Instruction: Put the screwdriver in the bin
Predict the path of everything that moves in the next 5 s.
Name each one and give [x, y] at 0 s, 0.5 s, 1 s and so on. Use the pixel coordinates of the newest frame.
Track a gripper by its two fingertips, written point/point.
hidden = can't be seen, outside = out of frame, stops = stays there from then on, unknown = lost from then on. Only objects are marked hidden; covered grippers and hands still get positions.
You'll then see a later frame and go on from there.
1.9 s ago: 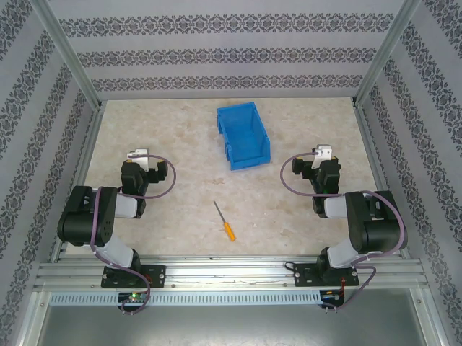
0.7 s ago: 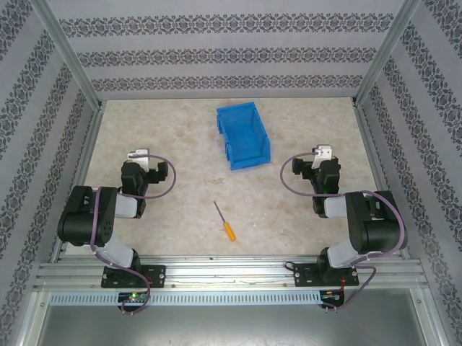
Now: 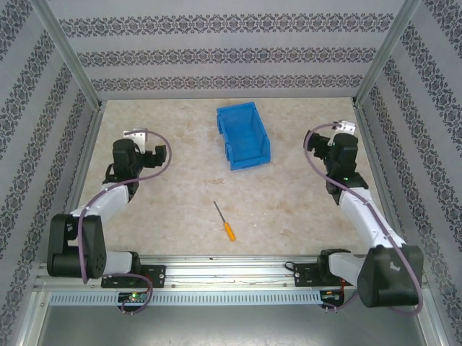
orange-handled screwdriver: [225, 222] [225, 222] hidden hidden hidden [225, 222] hidden hidden [224, 213] hidden hidden
left gripper: [127, 150]/[158, 151] [124, 149]/[155, 155] [123, 157]/[154, 167] [123, 161]/[154, 172] stops
right gripper: [312, 138]/[342, 144] [267, 193]/[298, 187] [235, 225]/[259, 210] [223, 233]/[246, 219] [222, 234]/[243, 222] [222, 234]/[240, 224] [224, 232]/[237, 225] [225, 230]/[234, 225] [226, 225]/[233, 222] [246, 203]/[253, 200] [254, 166]/[260, 164]

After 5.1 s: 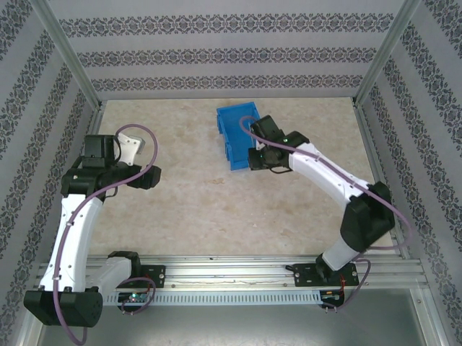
right gripper: [254, 158]/[261, 156] [249, 154]/[255, 152] [244, 150]/[250, 148] [240, 146]/[247, 145] [239, 147]/[248, 145] [238, 145]/[251, 143] [242, 138]/[261, 136] [259, 155]/[285, 155] [275, 173]/[306, 174] [283, 179]/[315, 179] [291, 174]/[325, 172]

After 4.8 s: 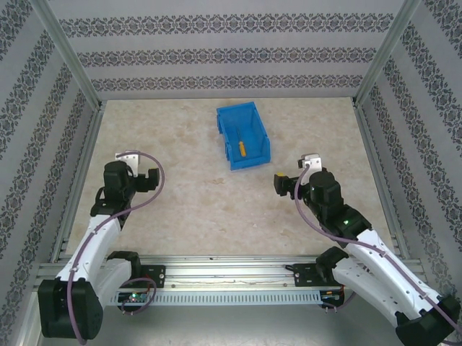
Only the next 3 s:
left gripper: [121, 171]/[153, 172] [125, 172]/[156, 173] [127, 170]/[158, 170] [128, 162]/[159, 162] stops
right gripper: [282, 176]/[315, 173] [305, 170]/[340, 170] [306, 170]/[339, 171] [301, 161]/[332, 160] stops

